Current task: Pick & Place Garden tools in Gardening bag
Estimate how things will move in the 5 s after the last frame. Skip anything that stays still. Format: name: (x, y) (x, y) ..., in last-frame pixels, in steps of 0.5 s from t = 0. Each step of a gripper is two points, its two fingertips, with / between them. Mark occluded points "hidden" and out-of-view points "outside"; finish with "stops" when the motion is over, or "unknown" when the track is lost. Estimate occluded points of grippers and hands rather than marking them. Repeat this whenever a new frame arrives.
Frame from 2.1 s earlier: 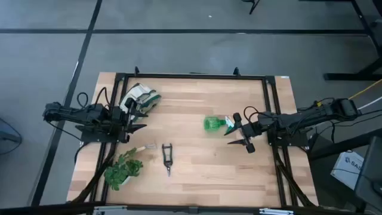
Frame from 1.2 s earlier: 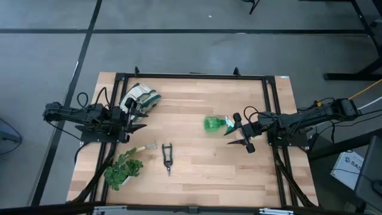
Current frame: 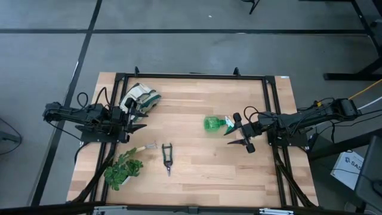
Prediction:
robot's left gripper: (148, 117)/(146, 125) (148, 117)/(147, 125) (148, 117)/(147, 125) (148, 117)/(146, 125) (147, 117)/(146, 125) (148, 106)/(149, 113) (149, 100)/(152, 106) (147, 107)/(148, 114) (146, 103)/(147, 110) (145, 100)/(146, 106) (144, 102)/(144, 102)
robot's right gripper: (227, 143)/(224, 136) (229, 138)/(226, 130) (218, 134)/(216, 125) (206, 134)/(204, 125) (200, 120)/(201, 112) (201, 105)/(203, 98) (201, 101)/(203, 94) (200, 103)/(202, 96) stops

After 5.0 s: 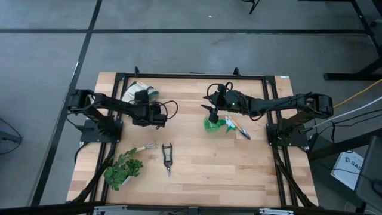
green and beige gardening bag: (138, 100) (152, 104) (176, 108) (184, 110) (186, 108) (186, 108) (187, 110) stops
robot's left gripper: (144, 102)/(144, 102) (152, 99)/(152, 99) (170, 100)/(170, 100) (178, 101)/(178, 101) (179, 99)/(179, 100) (172, 98)/(174, 102) (157, 94)/(160, 99) (155, 95)/(157, 99) (155, 105)/(156, 110) (149, 131)/(150, 135) (146, 145)/(146, 149)
robot's right gripper: (201, 105)/(203, 98) (200, 107)/(201, 100) (197, 115)/(196, 108) (195, 121)/(193, 114) (195, 118)/(193, 113) (197, 112)/(197, 112) (197, 113)/(197, 112) (198, 118)/(197, 111) (205, 116)/(204, 109) (207, 117)/(206, 109) (214, 125)/(214, 118)

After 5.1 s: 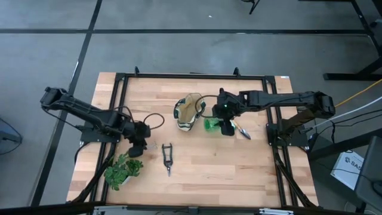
small wooden-handled rake: (144, 148) (144, 148) (144, 148) (146, 147) (155, 144) (169, 139) (183, 124) (188, 106) (186, 100) hidden hidden
robot's left gripper: (146, 146)/(146, 149) (144, 145)/(145, 149) (145, 146)/(145, 150) (146, 146)/(146, 148) (156, 143)/(156, 145) (177, 138)/(177, 140) (188, 119)/(189, 122) (194, 101)/(195, 104) (192, 99)/(193, 101) (191, 103)/(193, 106) (192, 105)/(194, 110)
robot's right gripper: (215, 126)/(214, 119) (223, 131)/(222, 123) (223, 132)/(221, 124) (221, 132)/(220, 124) (220, 131)/(219, 123) (219, 130)/(218, 123) (217, 126)/(216, 118) (217, 126)/(216, 118) (216, 116)/(216, 109) stops

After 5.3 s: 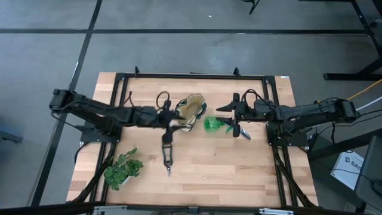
dark green pruning shears: (168, 158) (168, 158) (168, 158) (168, 158) (168, 157) (168, 154) (169, 148) (173, 135) (178, 125) (182, 118) (184, 112)
robot's left gripper: (186, 120)/(186, 127) (174, 148)/(172, 153) (168, 153)/(166, 157) (166, 153)/(163, 157) (165, 153)/(163, 156) (164, 155)/(164, 156) (164, 152)/(164, 153) (170, 136)/(169, 137) (177, 129)/(177, 130) (187, 122)/(187, 123) (190, 114)/(190, 115)
robot's right gripper: (216, 118)/(216, 111) (216, 122)/(216, 114) (216, 122)/(216, 114) (216, 123)/(216, 115) (216, 123)/(216, 115) (216, 123)/(216, 115) (217, 124)/(216, 115) (220, 118)/(220, 110) (222, 126)/(221, 117) (222, 130)/(222, 122) (221, 127)/(221, 118)

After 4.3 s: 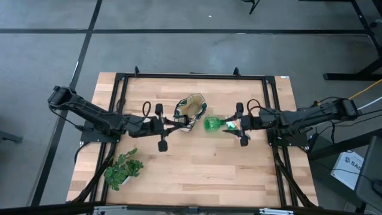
dark green pruning shears: (182, 121) (183, 115) (184, 109) (186, 103) (189, 101) (190, 101) (191, 102) (193, 103) (193, 104) hidden hidden
robot's left gripper: (182, 124)/(182, 125) (191, 118)/(191, 119) (190, 113)/(190, 113) (188, 107)/(189, 108) (192, 106)/(192, 107) (193, 107)/(193, 108) (194, 109)/(194, 110) (194, 109)/(195, 110) (193, 108)/(195, 111) (194, 110)/(196, 115) (182, 113)/(183, 118)

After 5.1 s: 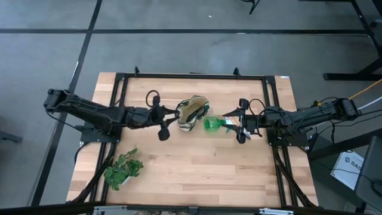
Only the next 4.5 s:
small wooden-handled trowel: (240, 128) (240, 128) (240, 128) (240, 128) (240, 128) (240, 128) (239, 128) (240, 126) (241, 124) (234, 110)
robot's left gripper: (179, 112)/(180, 117) (177, 117)/(178, 121) (173, 118)/(174, 122) (174, 123)/(174, 127) stops
robot's right gripper: (222, 125)/(222, 116) (221, 127)/(221, 119) (222, 130)/(221, 122) (225, 119)/(227, 112) (230, 117)/(233, 111) (231, 118)/(236, 113) (233, 121)/(237, 116) (233, 121)/(236, 118) (232, 119)/(234, 118) (222, 106)/(223, 104)

